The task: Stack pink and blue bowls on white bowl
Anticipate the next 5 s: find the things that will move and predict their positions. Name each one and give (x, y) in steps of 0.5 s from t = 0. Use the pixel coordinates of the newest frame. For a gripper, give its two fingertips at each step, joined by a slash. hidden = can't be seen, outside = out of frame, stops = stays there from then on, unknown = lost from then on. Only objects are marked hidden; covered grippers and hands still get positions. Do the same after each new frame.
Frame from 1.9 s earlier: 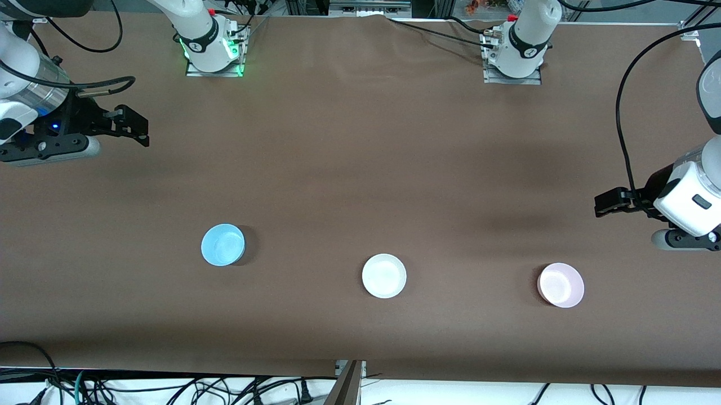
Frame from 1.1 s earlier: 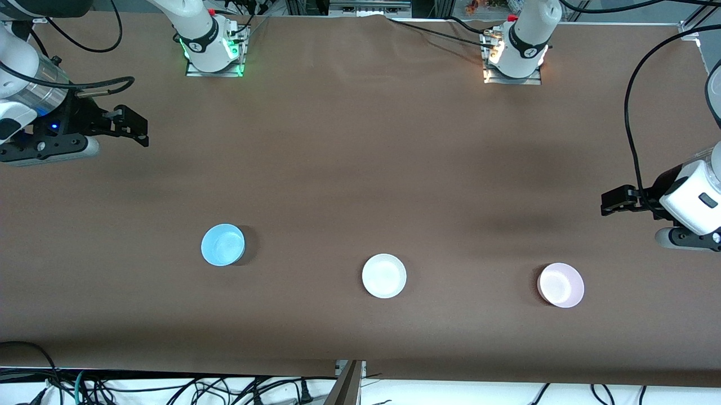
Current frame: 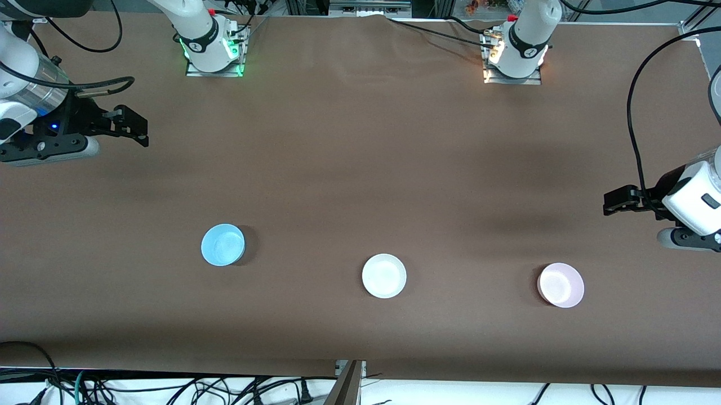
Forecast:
robot's left gripper: (606, 210)/(654, 214) (612, 212)/(659, 215) (623, 216)/(670, 221) (623, 216)/(669, 220) (623, 216)/(669, 220) (619, 223)/(665, 228) (582, 274)/(621, 278) (574, 284)/(608, 287) (568, 289)/(601, 293) (570, 290)/(600, 294) (576, 292)/(586, 294)
robot's right gripper: (98, 150)/(144, 144) (98, 150)/(144, 144) (97, 150)/(143, 144) (95, 150)/(142, 144) (95, 150)/(141, 145) (89, 153)/(135, 148) (90, 156)/(136, 151) (113, 173)/(155, 169) (129, 199)/(169, 195) (168, 234)/(201, 230) (175, 238)/(205, 236)

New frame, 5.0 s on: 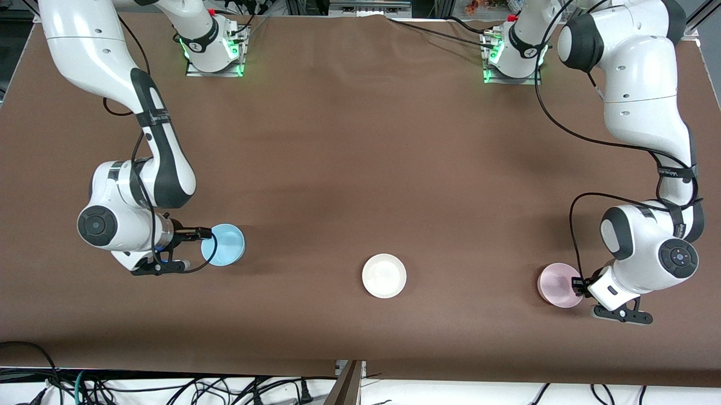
blue bowl: (223, 244) (223, 244) (223, 244) (221, 244) (221, 240) (229, 241) (236, 240) (240, 240) (240, 240) (240, 240) (246, 238)
pink bowl: (561, 285) (562, 289) (501, 278) (439, 267) (417, 274) (404, 281) (398, 285) (395, 287) stops
robot's left gripper: (576, 292)/(585, 294) (579, 293)/(580, 293) (523, 280)/(524, 280) (458, 261)/(459, 261) (432, 263)/(433, 263) (416, 268)/(417, 267) (407, 272)/(408, 271) (404, 270)/(405, 270) (404, 269)/(404, 269) (403, 277)/(412, 265) (435, 282)/(452, 266)
robot's right gripper: (175, 238)/(205, 236) (184, 242)/(208, 240) (192, 241)/(208, 240) (197, 241)/(206, 241) (201, 242)/(202, 241) (209, 240)/(210, 240) (217, 238)/(218, 238) (220, 237)/(221, 237) stops

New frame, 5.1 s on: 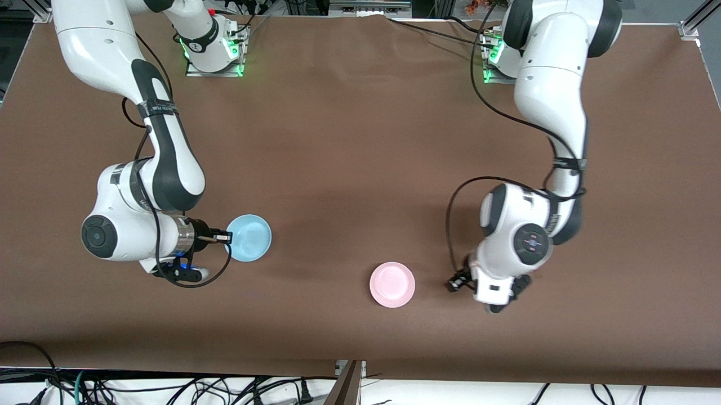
blue bowl: (248, 237) (291, 249) (348, 275) (379, 283) (390, 277) (385, 275) (386, 276) (386, 273) stops
robot's left gripper: (448, 283)/(466, 268) (547, 283)/(574, 278) (625, 262)/(665, 262) (654, 253)/(698, 254) stops
robot's right gripper: (227, 236)/(228, 236) (270, 241)/(271, 242) (337, 268)/(338, 269) (369, 276)/(370, 277) (375, 269)/(375, 269) (369, 268)/(370, 268) (369, 270)/(370, 270) (369, 271)/(370, 271) (369, 269)/(370, 269) stops

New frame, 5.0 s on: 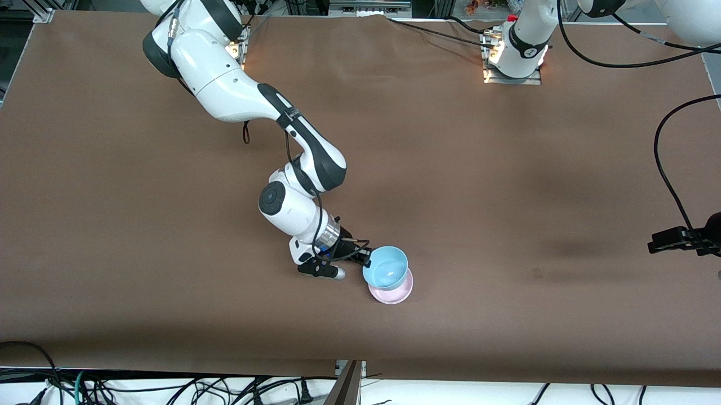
blue bowl: (385, 268) (385, 270) (385, 275) (383, 279) (384, 278) (385, 277) (386, 279) (387, 283) stops
robot's left gripper: (651, 248)/(695, 250) (651, 248)/(695, 250) (650, 248)/(694, 250) (650, 248)/(694, 250) (647, 247)/(692, 249) (602, 230)/(646, 235) (577, 222)/(621, 226) stops
robot's right gripper: (367, 265)/(368, 265) (366, 268)/(367, 268) (366, 273)/(367, 273) (365, 280)/(366, 279) (364, 280)/(365, 280) (365, 276)/(366, 276) (360, 273)/(371, 272) (342, 266)/(369, 261) (233, 239)/(269, 237) (137, 169)/(178, 166) (118, 131)/(163, 126)

